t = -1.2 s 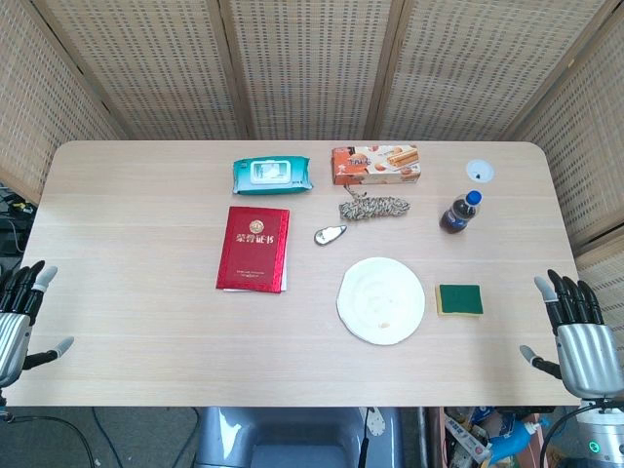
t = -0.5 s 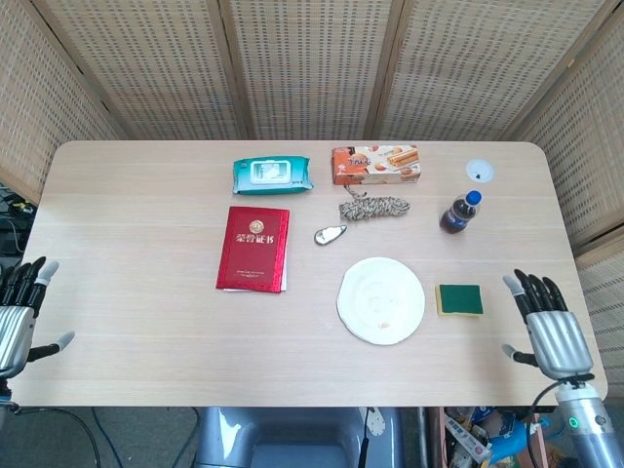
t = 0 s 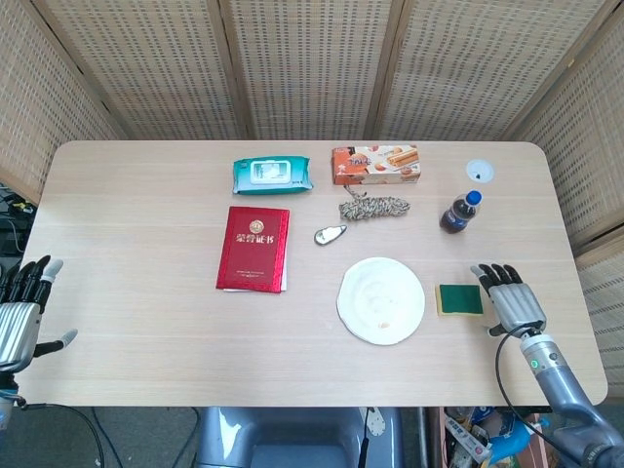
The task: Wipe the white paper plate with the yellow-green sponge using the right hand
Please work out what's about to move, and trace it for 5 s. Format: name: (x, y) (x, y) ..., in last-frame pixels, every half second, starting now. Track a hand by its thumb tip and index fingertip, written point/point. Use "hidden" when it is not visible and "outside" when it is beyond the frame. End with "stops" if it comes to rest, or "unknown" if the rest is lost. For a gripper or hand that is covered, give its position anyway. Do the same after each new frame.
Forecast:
yellow-green sponge: (459, 299) (459, 299) (459, 299) (452, 297) (420, 290) (374, 294) (361, 309) (366, 324) (369, 328) (372, 323) (377, 318)
right robot hand: (487, 330)/(472, 267) (473, 325)/(456, 268) (466, 321)/(450, 272) (459, 315)/(447, 278) (425, 308)/(417, 272) (377, 313)/(370, 277) (365, 327)/(357, 292) (370, 341)/(361, 307) (374, 345)/(364, 311) (375, 340)/(367, 306) (380, 336)/(372, 302)

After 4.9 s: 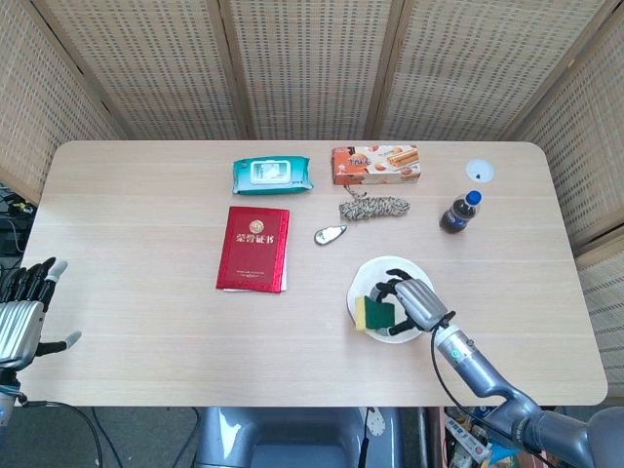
yellow-green sponge: (375, 313) (381, 329) (382, 329) (380, 323) (383, 315) (382, 319) (378, 319) (384, 305) (428, 277) (463, 292) (458, 301)
right robot hand: (378, 331)/(371, 297) (383, 345)/(375, 313) (384, 345)/(376, 313) (383, 339)/(375, 308) (384, 330)/(376, 299) (384, 333)/(376, 305) (380, 333)/(372, 304) (386, 320)/(378, 291) (428, 293)/(424, 261) (464, 307)/(460, 277) (450, 309)/(445, 248)

